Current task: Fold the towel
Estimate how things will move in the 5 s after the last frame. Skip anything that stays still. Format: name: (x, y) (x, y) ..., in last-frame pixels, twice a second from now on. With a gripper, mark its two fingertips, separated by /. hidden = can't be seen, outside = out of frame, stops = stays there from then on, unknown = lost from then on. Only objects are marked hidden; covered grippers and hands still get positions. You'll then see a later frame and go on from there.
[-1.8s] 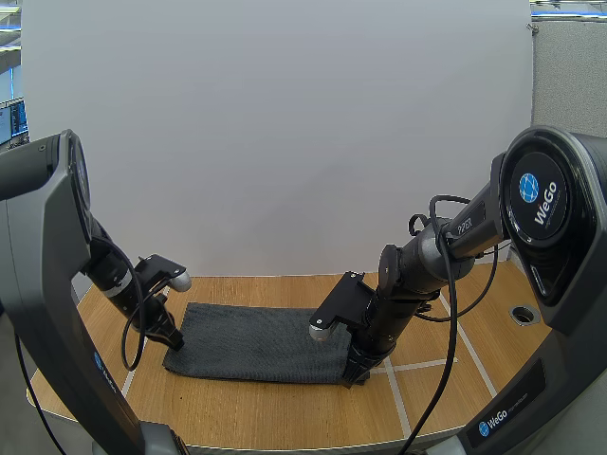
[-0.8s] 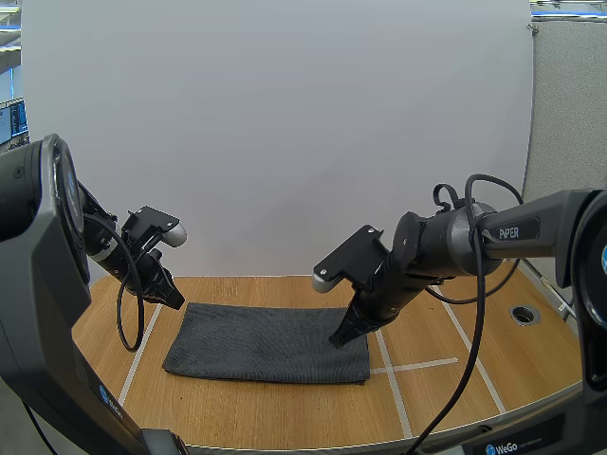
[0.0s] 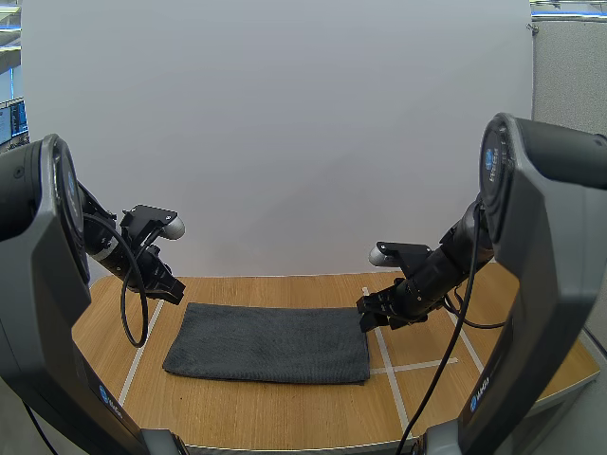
dark gray towel: (271, 343) (271, 343) (270, 344) (269, 344) (270, 343) (273, 341) (276, 339) (266, 338) (249, 337) (236, 337) (234, 338)
robot's left gripper: (177, 299)/(179, 300) (177, 302)/(179, 302) (178, 304)/(180, 305) (178, 304)/(180, 305) (178, 302)/(180, 302) (177, 300)/(179, 301) (177, 300)/(179, 300) (175, 290)/(177, 290) (168, 290)/(168, 290) (163, 289)/(163, 289) (158, 294)/(159, 294)
robot's right gripper: (360, 328)/(389, 328) (344, 340)/(370, 344) (330, 336)/(355, 341) (338, 341)/(342, 342) (352, 320)/(353, 319) (365, 306)/(366, 306) (320, 300)/(321, 300) (274, 311)/(276, 310) (255, 312)/(257, 311) (236, 300)/(237, 299) (230, 310)/(231, 309)

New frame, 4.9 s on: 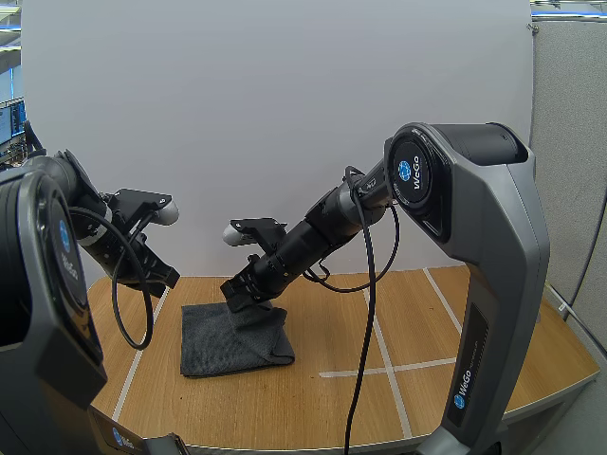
robot's left gripper: (160, 291)/(160, 291) (159, 302)/(159, 302) (157, 300)/(157, 300) (157, 301)/(157, 301) (165, 324)/(165, 324) (168, 331)/(172, 332) (168, 334)/(198, 333) (170, 337)/(200, 333) (181, 337)/(211, 331) (195, 335)/(223, 326) (183, 334)/(212, 329)
robot's right gripper: (231, 310)/(233, 309) (202, 319)/(226, 310) (215, 287)/(244, 276) (259, 291)/(276, 282) (326, 273)/(327, 273) (363, 256)/(363, 256) (362, 279)/(362, 279) (340, 322)/(340, 322) (333, 328)/(333, 328) stops

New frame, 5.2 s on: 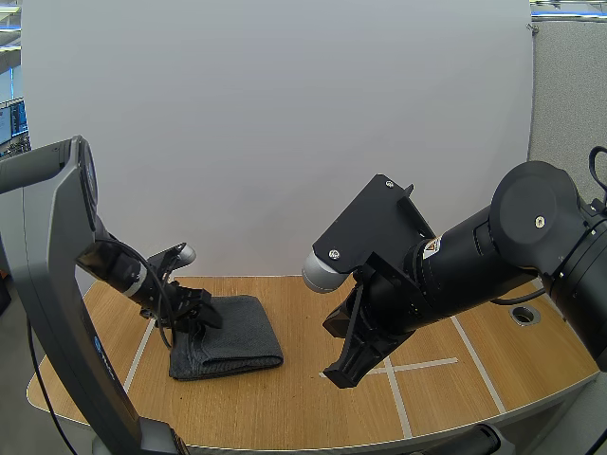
robot's left gripper: (193, 331)/(221, 325) (200, 339)/(224, 335) (218, 329)/(219, 329) (201, 305)/(202, 305) (201, 331)/(202, 331) (187, 336)/(201, 332) (180, 306)/(208, 302) (173, 286)/(195, 286) (195, 312)/(196, 312) (189, 314)/(189, 314) (200, 326)/(200, 326)
robot's right gripper: (334, 329)/(334, 329) (334, 329)/(334, 329) (334, 329)/(334, 329) (334, 329)/(334, 329) (330, 329)/(330, 329) (330, 329)/(330, 329) (329, 330)/(329, 330) (291, 348)/(291, 348) (257, 313)/(257, 313) (261, 344)/(261, 344) (269, 351)/(269, 351)

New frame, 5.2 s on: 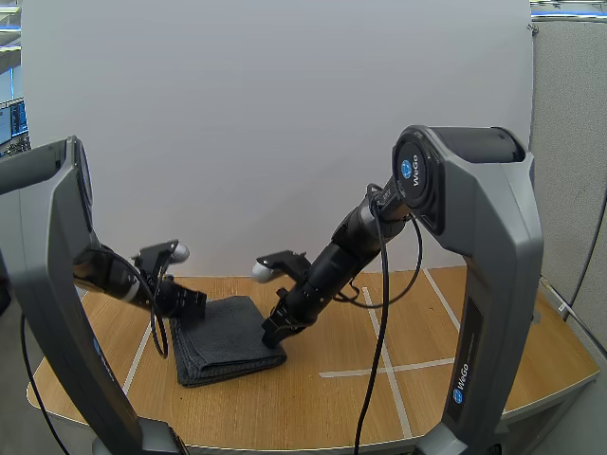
dark gray towel: (226, 341) (226, 341) (227, 341) (253, 338) (306, 335) (320, 337) (303, 336) stops
robot's left gripper: (201, 304)/(201, 304) (204, 306)/(204, 306) (182, 307)/(182, 307) (179, 307)/(179, 307) (180, 305)/(180, 305) (184, 304)/(184, 304) (192, 302)/(192, 302) (232, 316)/(232, 316) (251, 335)/(251, 335) (260, 347)/(260, 347) (259, 363)/(259, 363)
robot's right gripper: (264, 336)/(264, 336) (250, 306)/(250, 306) (238, 345)/(238, 345) (287, 336)/(287, 336) (338, 336)/(338, 336) (329, 342)/(329, 342) (320, 309)/(320, 309) (337, 326)/(337, 326) (349, 346)/(349, 346) (345, 349)/(345, 349) (344, 373)/(344, 373)

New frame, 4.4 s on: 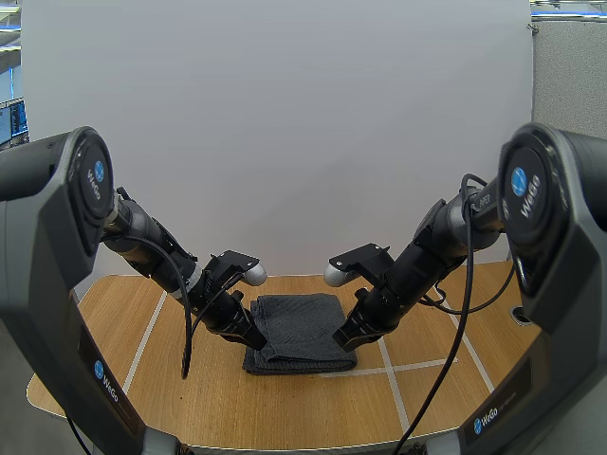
robot's left gripper: (259, 344)/(259, 344) (259, 363)/(259, 363) (258, 340)/(258, 340) (252, 268)/(252, 268) (277, 287)/(277, 287) (273, 301)/(273, 301) (268, 304)/(268, 304) (267, 298)/(267, 298) (215, 262)/(215, 262) (198, 308)/(221, 309) (235, 321)/(258, 317)
robot's right gripper: (346, 345)/(346, 345) (344, 372)/(344, 372) (340, 352)/(340, 352) (333, 281)/(333, 281) (329, 285)/(329, 285) (328, 298)/(328, 298) (322, 309)/(322, 309) (322, 295)/(322, 295) (345, 228)/(345, 228) (372, 243)/(372, 243) (412, 260)/(412, 260)

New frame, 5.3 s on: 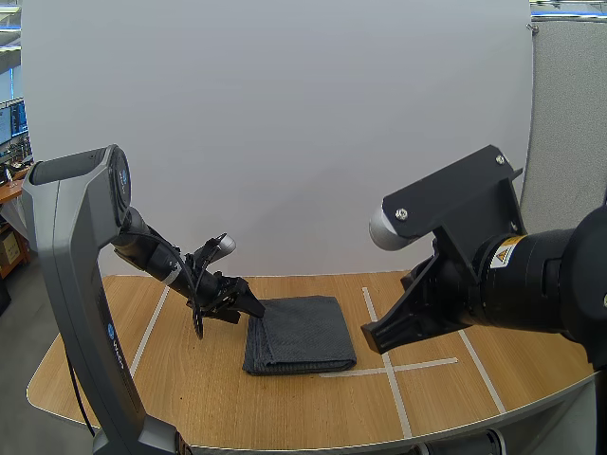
dark gray towel: (299, 337) (301, 337) (307, 338) (308, 338) (229, 307) (132, 294) (120, 299) stops
robot's left gripper: (240, 321)/(263, 315) (246, 327)/(268, 316) (275, 339)/(297, 328) (281, 339)/(285, 338) (212, 297)/(216, 296) (114, 284)/(119, 285) (99, 291)/(103, 293) (93, 290)/(96, 293) (99, 291)/(102, 294) (97, 289)/(99, 292) (88, 284)/(103, 298)
robot's right gripper: (408, 285)/(408, 285) (399, 294)/(399, 294) (401, 296)/(401, 296) (403, 296)/(403, 296) (406, 296)/(406, 296) (407, 296)/(407, 296) (407, 296)/(407, 296) (411, 296)/(411, 296) stops

